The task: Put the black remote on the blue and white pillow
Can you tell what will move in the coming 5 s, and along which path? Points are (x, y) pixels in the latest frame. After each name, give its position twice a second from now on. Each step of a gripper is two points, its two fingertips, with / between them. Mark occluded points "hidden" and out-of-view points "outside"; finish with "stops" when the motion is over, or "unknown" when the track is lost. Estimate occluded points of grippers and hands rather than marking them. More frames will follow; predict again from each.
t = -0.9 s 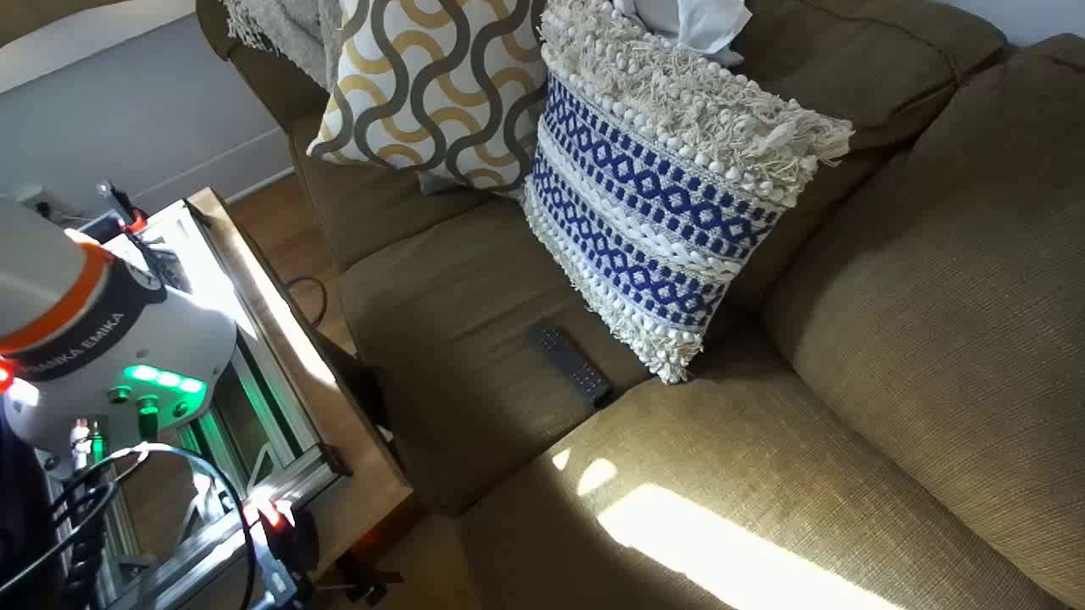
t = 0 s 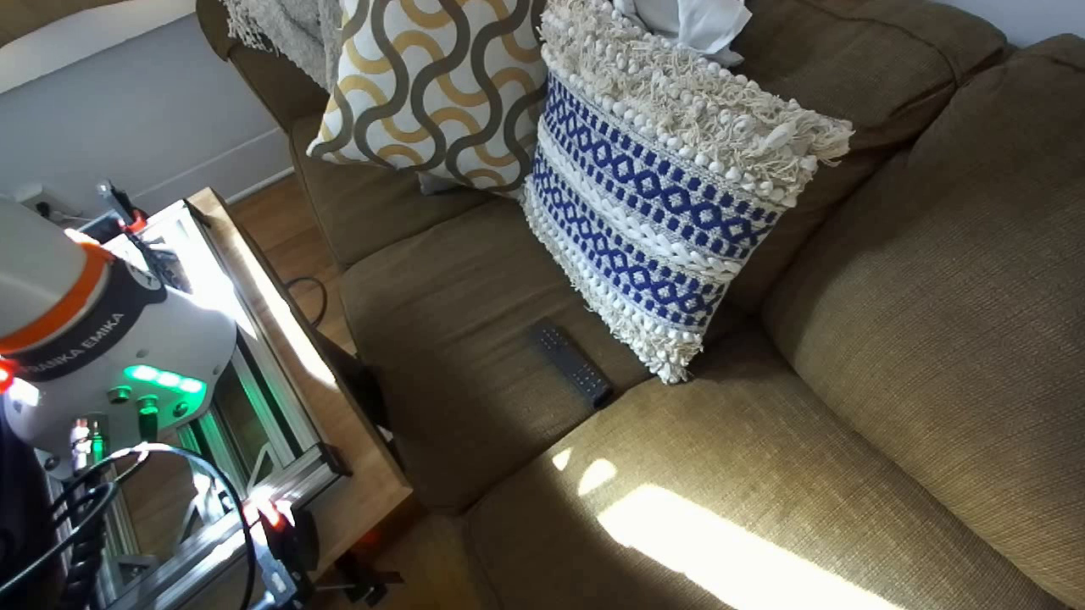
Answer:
black remote control: (571, 364) (571, 364) (571, 364) (571, 364) (571, 364) (571, 364) (571, 364) (571, 365) (571, 351) (541, 305) (527, 214)
gripper: outside outside (470, 73)/(464, 14) (520, 273)/(538, 211) (515, 312)/(536, 255) (512, 338)/(540, 290) (535, 379)/(563, 338) (555, 376)/(579, 338) (566, 361)/(577, 342) (531, 318)/(531, 318) (509, 243)/(509, 243)

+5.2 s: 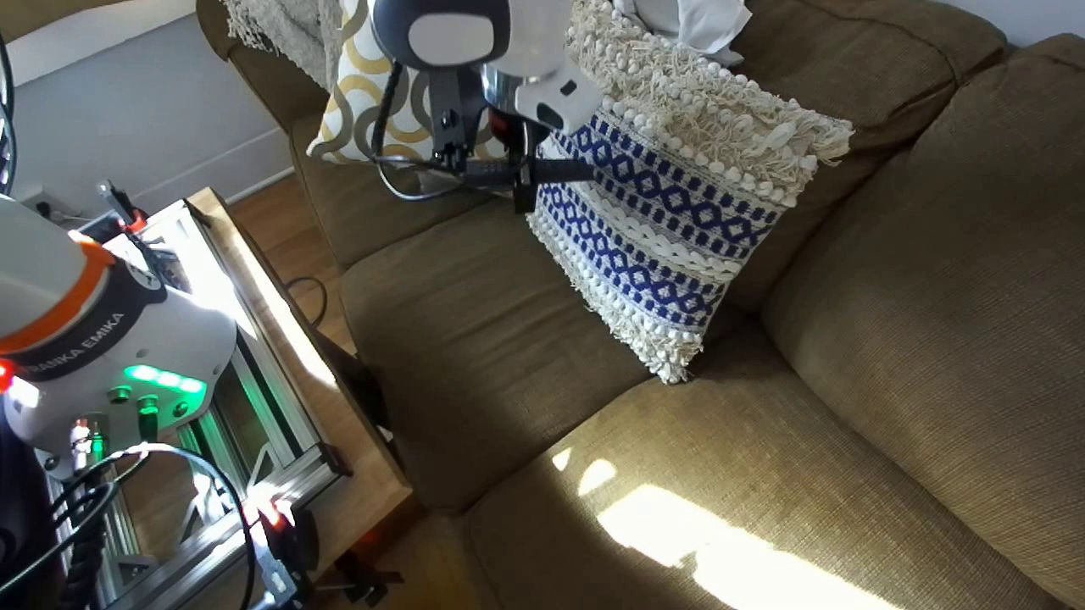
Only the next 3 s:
black remote control: (527, 171) hidden hidden hidden (687, 27) (684, 41) (681, 54)
gripper: (519, 193)/(519, 193) (564, 43)/(564, 43) outside (641, 109)/(640, 107) (667, 68)/(667, 68) (670, 73)/(659, 58) (723, 49)/(699, 12)

